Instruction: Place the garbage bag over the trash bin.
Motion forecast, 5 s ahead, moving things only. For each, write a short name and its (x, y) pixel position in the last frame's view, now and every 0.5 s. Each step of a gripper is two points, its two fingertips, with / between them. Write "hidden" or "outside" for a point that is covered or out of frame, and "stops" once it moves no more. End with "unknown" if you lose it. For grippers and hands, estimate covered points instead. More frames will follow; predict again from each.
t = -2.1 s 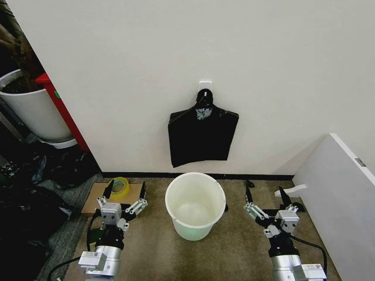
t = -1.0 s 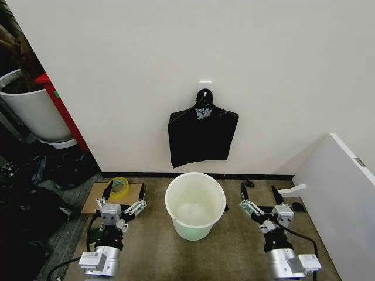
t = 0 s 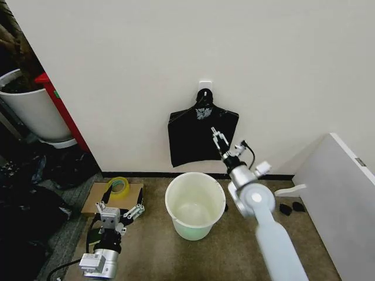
black garbage bag: (202, 132) (202, 132) (202, 132) (201, 131) (200, 133) (199, 134) (203, 145) (207, 156) (211, 164) (205, 164) (201, 158)
robot's left gripper: (113, 188)/(141, 190) (108, 188)/(137, 190) (108, 188)/(137, 189) (109, 188)/(137, 189) (110, 188)/(138, 189) (113, 187)/(141, 189) (117, 186)/(144, 188) (117, 185)/(144, 187) (117, 185)/(144, 187) (117, 186)/(144, 187) (122, 182)/(149, 185)
robot's right gripper: (214, 136)/(209, 124) (204, 127)/(200, 114) (209, 118)/(205, 106) (207, 114)/(205, 108) (204, 115)/(204, 115) (200, 134)/(200, 134) (203, 162)/(203, 162) (201, 190)/(200, 190) (193, 212)/(193, 212) (190, 225)/(190, 225) (195, 214)/(195, 214)

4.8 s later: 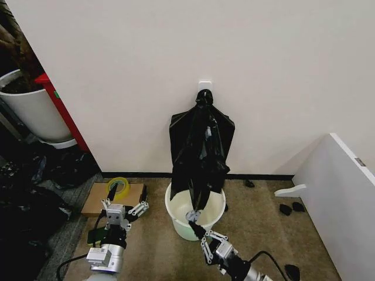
black garbage bag: (200, 161) (202, 155) (201, 153) (202, 152) (202, 152) (200, 150) (197, 149) (195, 147) (196, 148) (196, 150) (194, 151)
robot's left gripper: (118, 186)/(145, 188) (137, 163)/(165, 173) (175, 148)/(197, 171) (190, 146)/(210, 166) (191, 151)/(206, 163) (195, 155)/(198, 157) (188, 144)/(188, 144) (187, 147)/(187, 147) (186, 148)/(186, 148) (186, 149)/(186, 149) (181, 148)/(181, 148)
robot's right gripper: (190, 225)/(190, 225) (201, 200)/(201, 200) (200, 195)/(200, 195) (202, 193)/(202, 193) (203, 193)/(203, 193) (202, 193)/(202, 193) (213, 189)/(207, 193) (236, 162)/(216, 169) (215, 154)/(199, 162) (205, 159)/(201, 161) (206, 158)/(206, 158)

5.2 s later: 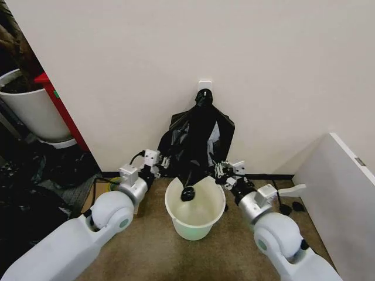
black garbage bag: (193, 152) (201, 150) (205, 150) (207, 149) (208, 149) (207, 148) (200, 150) (197, 152) (196, 164) (195, 177) (195, 191)
robot's left gripper: (169, 151)/(172, 151) (164, 152)/(178, 159) (183, 147)/(202, 161) (193, 147)/(210, 159) (195, 149)/(203, 153) (195, 144)/(195, 144) (177, 135)/(177, 135) (175, 145)/(175, 145) (178, 163)/(178, 163) (177, 171)/(177, 171) (176, 181)/(176, 181)
robot's right gripper: (211, 154)/(211, 154) (213, 148)/(213, 148) (217, 146)/(217, 146) (221, 144)/(221, 144) (223, 143)/(223, 143) (224, 144)/(224, 144) (223, 148)/(223, 148) (220, 161)/(220, 161) (217, 179)/(217, 179) (213, 195)/(213, 195) (219, 196)/(219, 196)

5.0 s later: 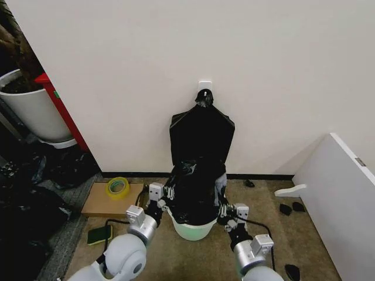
black garbage bag: (195, 191) (193, 202) (192, 210) (190, 209) (188, 210) (187, 210) (187, 211) (188, 211) stops
robot's left gripper: (176, 181)/(176, 181) (163, 194)/(163, 194) (154, 217)/(154, 217) (148, 212)/(148, 212) (145, 207)/(151, 208) (138, 223)/(158, 226) (137, 219)/(162, 221) (140, 218)/(164, 221) (141, 216)/(167, 221) (133, 224)/(160, 228) (120, 230)/(148, 231)
robot's right gripper: (219, 196)/(219, 196) (232, 210)/(232, 210) (229, 224)/(229, 224) (227, 220)/(227, 220) (231, 221)/(226, 221) (239, 230)/(220, 231) (245, 220)/(220, 224) (229, 219)/(212, 237) (245, 187)/(224, 195) (220, 170)/(206, 178) (209, 164)/(200, 177)

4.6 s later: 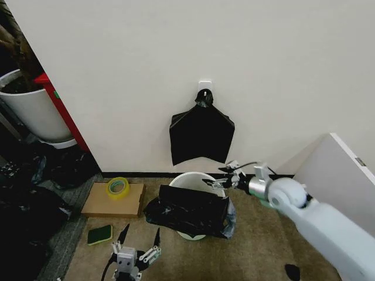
black garbage bag: (190, 212) (190, 212) (190, 212) (189, 212) (188, 213) (192, 207) (192, 202) (183, 199) (179, 202) (181, 205) (182, 205)
pale green trash bin: (195, 205) (195, 205) (195, 205) (195, 206) (195, 205) (201, 201) (205, 201) (199, 202) (195, 205) (196, 208) (197, 208)
robot's left gripper: (130, 226)/(158, 230) (118, 230)/(147, 231) (120, 234)/(149, 236) (119, 233)/(148, 235) (118, 233)/(147, 235) (121, 233)/(149, 235) (118, 227)/(147, 230) (115, 224)/(144, 225) (114, 222)/(143, 222) (116, 223)/(144, 223) (122, 223)/(151, 224)
robot's right gripper: (217, 169)/(204, 179) (208, 163)/(200, 177) (203, 170)/(197, 181) (200, 175)/(199, 178) (200, 178)/(199, 178) (211, 176)/(211, 177) (229, 181)/(229, 181) (222, 184)/(221, 183) (218, 195)/(218, 195) (226, 198)/(219, 196) (239, 182)/(218, 185)

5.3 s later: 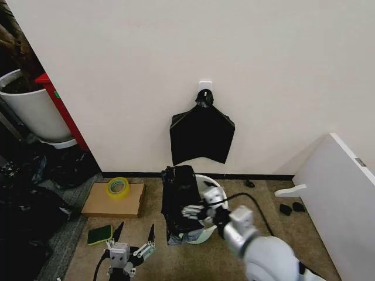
pale green trash bin: (197, 208) (197, 208) (197, 208) (197, 208) (197, 208) (197, 208) (197, 208) (197, 209) (198, 209) (198, 209) (189, 204)
robot's left gripper: (124, 224)/(152, 226) (123, 226)/(151, 227) (124, 224)/(152, 225) (138, 214)/(164, 218) (144, 204)/(167, 207) (161, 199)/(183, 203) (164, 195)/(184, 198) (165, 198)/(185, 199) (169, 199)/(183, 198) (173, 201)/(175, 201) (166, 199)/(167, 199)
robot's right gripper: (202, 183)/(179, 197) (185, 186)/(170, 202) (183, 192)/(179, 197) (186, 192)/(186, 192) (186, 191)/(186, 191) (190, 190)/(189, 191) (191, 191)/(191, 191) (192, 191)/(192, 191) (192, 191)/(192, 191) (191, 191)/(191, 191) (195, 188)/(195, 188)

